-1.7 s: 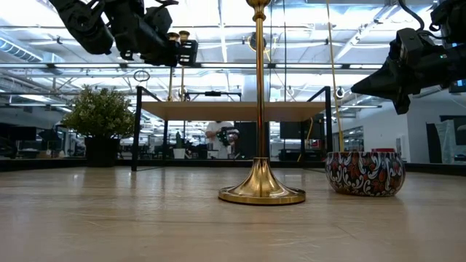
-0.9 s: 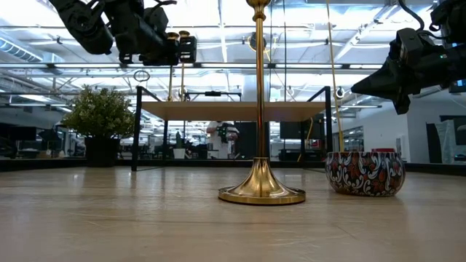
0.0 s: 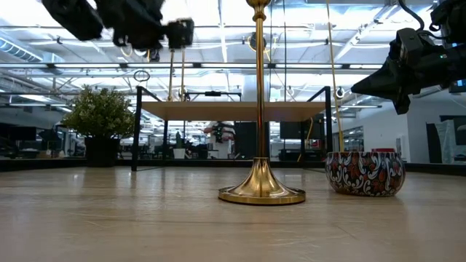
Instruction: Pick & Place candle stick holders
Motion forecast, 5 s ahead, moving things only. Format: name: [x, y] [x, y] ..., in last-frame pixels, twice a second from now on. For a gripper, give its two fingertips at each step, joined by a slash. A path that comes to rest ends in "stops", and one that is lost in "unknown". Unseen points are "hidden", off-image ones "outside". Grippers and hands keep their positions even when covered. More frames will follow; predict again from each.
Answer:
robot's left gripper: [164, 47]/[183, 47] [161, 9]/outside outside outside [226, 14]/outside [232, 31]/outside [247, 71]/[255, 44] [248, 73]/[258, 48] [241, 84]/[247, 59] [281, 77]/[296, 51] [282, 68]/[299, 40]

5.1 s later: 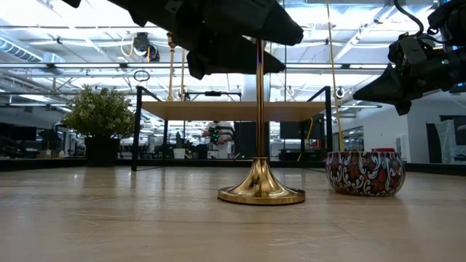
gold candlestick holder: [261, 100] [261, 100] [260, 100] [258, 99] [269, 63] [236, 21] [216, 8] [211, 13] [218, 29] [230, 35] [238, 43]
robot's left gripper: [282, 67]/[299, 40] [280, 65]/[299, 40] [275, 51]/[293, 23] [274, 39]/[280, 27] [285, 4]/outside outside outside outside [216, 5]/[218, 5] [240, 7]/[243, 8] [240, 21]/[242, 21]

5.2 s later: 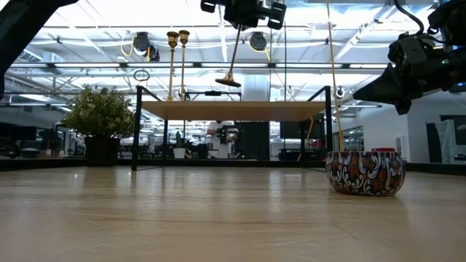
gold candlestick holder: [237, 48] [230, 56] [229, 59] [228, 63] [223, 64] [219, 65] [217, 67] [213, 69] stops
robot's left gripper: [238, 25]/[240, 26] [235, 31]/[238, 32] [234, 34]/[236, 35] [231, 38]/[233, 39] [225, 37]/[227, 38] [220, 42]/[222, 42] [218, 46]/[220, 46] [214, 53]/[216, 53] stops

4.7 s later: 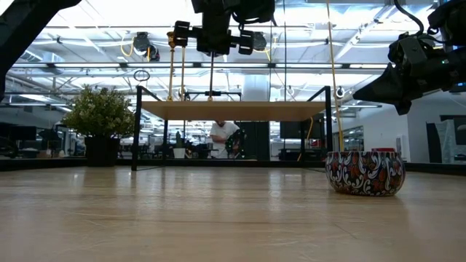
robot's left gripper: [211, 54]/[213, 54] [211, 53]/[213, 53] [211, 51]/[213, 51] [210, 57]/[213, 57] [213, 65]/[215, 65] [209, 64]/[219, 65] [207, 63]/[221, 65] [206, 62]/[222, 64] [201, 55]/[226, 57] [199, 25]/[224, 19] outside

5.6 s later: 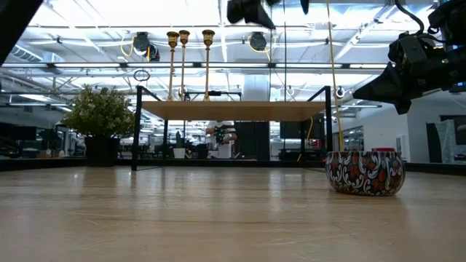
robot's left gripper: [275, 25]/[305, 11] [272, 61]/[288, 57] [264, 83]/[271, 82] [252, 99]/[253, 99] [249, 107]/[249, 107] [238, 112]/[238, 112] [233, 113]/[233, 113] [230, 114]/[231, 114] [225, 115]/[225, 115] [218, 115]/[218, 115] [215, 116]/[216, 116]

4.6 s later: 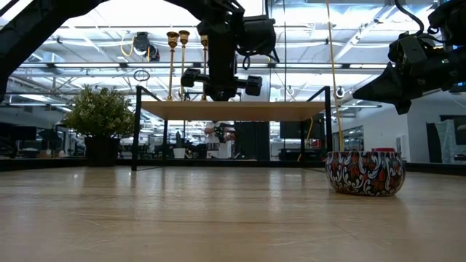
robot's left gripper: [217, 115]/[217, 115] [215, 116]/[215, 116] [210, 115]/[210, 115] [209, 114]/[209, 114] [208, 113]/[208, 113] [207, 112]/[207, 112] [206, 110]/[214, 113] [219, 100]/[238, 104] [293, 79]/[320, 65] [280, 58]/[317, 36] [231, 45]/[273, 23]
robot's right gripper: [354, 97]/[354, 97] [354, 97]/[354, 97] [354, 97]/[354, 97] [354, 97]/[354, 97] [354, 97]/[354, 97] [354, 97]/[354, 97] [354, 97]/[354, 97] [354, 97]/[354, 97] [354, 97]/[354, 97] [355, 95]/[355, 96] [360, 38]/[360, 39]

